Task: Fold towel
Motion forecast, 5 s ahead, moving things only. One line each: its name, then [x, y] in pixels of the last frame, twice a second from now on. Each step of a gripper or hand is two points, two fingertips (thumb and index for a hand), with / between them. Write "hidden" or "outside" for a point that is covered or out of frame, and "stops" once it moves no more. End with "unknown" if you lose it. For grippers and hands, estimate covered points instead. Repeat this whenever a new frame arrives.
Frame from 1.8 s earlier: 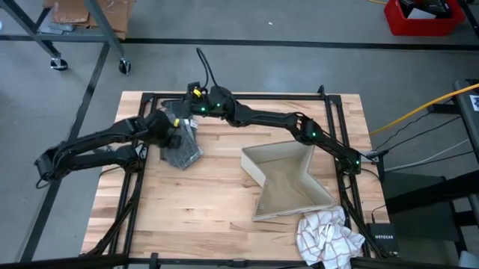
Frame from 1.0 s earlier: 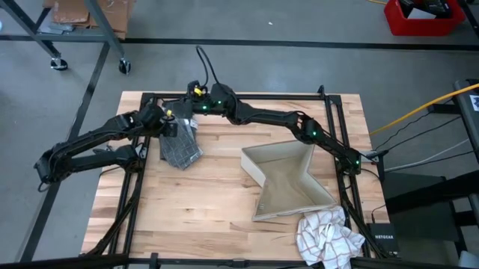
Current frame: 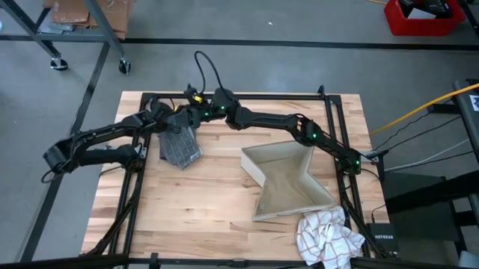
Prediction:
beige fabric bin: [286, 179] [286, 179] [286, 179] [286, 179] [286, 179] [286, 179] [285, 175] [281, 156] [279, 132] [279, 122] [280, 123]
robot's left gripper: [166, 120]/[171, 121] [169, 106]/[174, 106] [177, 93]/[181, 95] [185, 102]/[188, 104] [184, 109]/[188, 111] stops
robot's right gripper: [162, 119]/[160, 118] [164, 111]/[163, 110] [178, 102]/[177, 96] [229, 125]/[233, 117] [258, 140]/[261, 130] [266, 152]/[267, 142] [274, 142]/[274, 136] [276, 121]/[276, 119] [278, 94]/[279, 93] [279, 89]/[280, 87] [282, 89]/[282, 87]

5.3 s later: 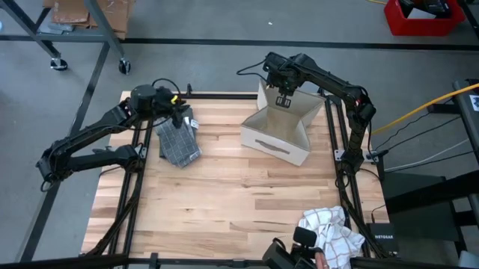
beige fabric bin: [282, 123] [279, 122] [279, 120] [280, 118] [275, 119] [263, 122] [251, 124] [250, 124] [267, 116] stops
hand on the left: [314, 265]/[318, 253] [311, 260]/[315, 248] [311, 254]/[315, 238] [313, 256]/[317, 235] outside outside outside outside outside outside outside
robot's left gripper: [186, 102]/[189, 106] [192, 100]/[195, 104] [193, 96]/[196, 100] [197, 97]/[200, 100] stops
robot's right gripper: [287, 90]/[287, 88] [284, 87]/[285, 85] [283, 86]/[286, 74] [274, 72]/[280, 61] [263, 105]/[269, 96] [233, 112]/[239, 103] [260, 124]/[267, 115] [283, 114]/[289, 104] [295, 95]/[302, 86] [291, 90]/[299, 81] [269, 108]/[277, 103]

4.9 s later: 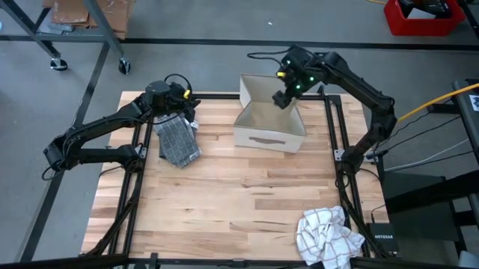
white checked towel: [328, 238] [328, 238] [328, 238] [328, 238] [328, 238] [328, 238] [326, 237] [312, 224] [284, 205] [251, 198] [231, 195]
robot's left gripper: [197, 98]/[201, 101] [197, 98]/[200, 101] [197, 98]/[200, 101] [197, 98]/[200, 101] [197, 98]/[200, 101] [197, 98]/[200, 101] [197, 99]/[200, 101] [196, 101]/[199, 104] [195, 108]/[198, 111] [189, 143]/[190, 146] [189, 157]/[189, 161]
robot's right gripper: [275, 105]/[283, 98] [271, 148]/[279, 141] [288, 196]/[299, 188] [303, 230]/[314, 221] [302, 235]/[312, 226] [308, 223]/[318, 215] [312, 227]/[316, 222] [290, 207]/[291, 206] [274, 184]/[274, 184] [234, 187]/[234, 187] [207, 186]/[207, 184]

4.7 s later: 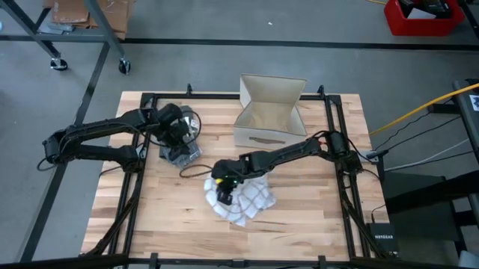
white checked towel: [237, 195] [228, 194] [223, 194] stops
robot's left gripper: [189, 149]/[189, 153] [188, 161]/[188, 165] [184, 176]/[182, 181] [182, 183]/[179, 188] [184, 182]/[181, 187] [185, 181]/[182, 186] [185, 179]/[183, 184] stops
robot's right gripper: [217, 190]/[217, 190] [206, 184]/[207, 182] [202, 181]/[209, 178] [215, 202]/[219, 198] [231, 225]/[232, 219] [236, 222]/[235, 215] [239, 218]/[237, 212] [241, 225]/[239, 219] [239, 221]/[237, 215] [234, 215]/[233, 209] [230, 215]/[230, 213]

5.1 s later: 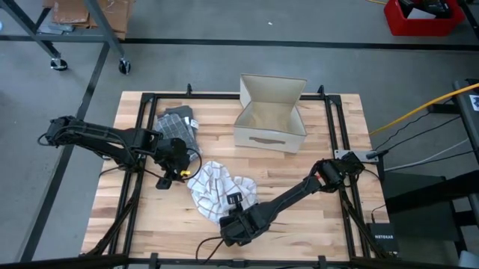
white checked towel: [222, 194] [219, 191] [218, 189] [217, 184] [214, 183] [211, 184] stops
robot's left gripper: [187, 177]/[184, 182] [187, 177]/[185, 182] [192, 175]/[190, 178] [195, 170]/[194, 173] [199, 167]/[198, 176] [210, 184]/[211, 191] [186, 174]/[189, 177] [202, 168]/[203, 170] [211, 173]/[212, 175] [211, 170]/[211, 171] [196, 160]/[196, 160]
robot's right gripper: [231, 216]/[230, 215] [225, 202]/[225, 202] [225, 173]/[225, 173] [218, 143]/[218, 143] [216, 130]/[216, 130] [214, 135]/[214, 135] [223, 152]/[223, 152] [220, 160]/[220, 160] [211, 161]/[211, 161] [212, 164]/[212, 164] [216, 175]/[216, 175]

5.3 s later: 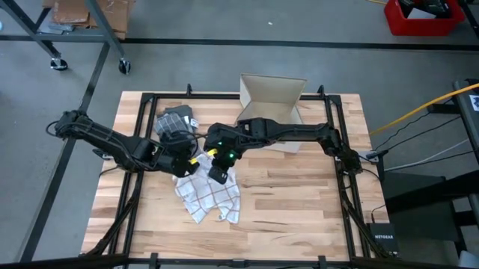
robot's left gripper: [195, 145]/[195, 145] [192, 170]/[192, 170] [199, 176]/[200, 179] [204, 175]/[210, 180] [207, 165]/[214, 166] [206, 163]/[212, 164] [205, 159]/[212, 158] [190, 171]/[198, 172] [169, 165]/[178, 167] [174, 170]/[181, 173] [195, 171]/[201, 174]
robot's right gripper: [211, 174]/[211, 174] [204, 152]/[204, 152] [194, 143]/[194, 143] [194, 141]/[194, 141] [194, 140]/[194, 140] [197, 146]/[197, 146] [196, 158]/[196, 158] [197, 160]/[197, 160] [198, 163]/[198, 163] [197, 161]/[197, 161] [196, 157]/[196, 157]

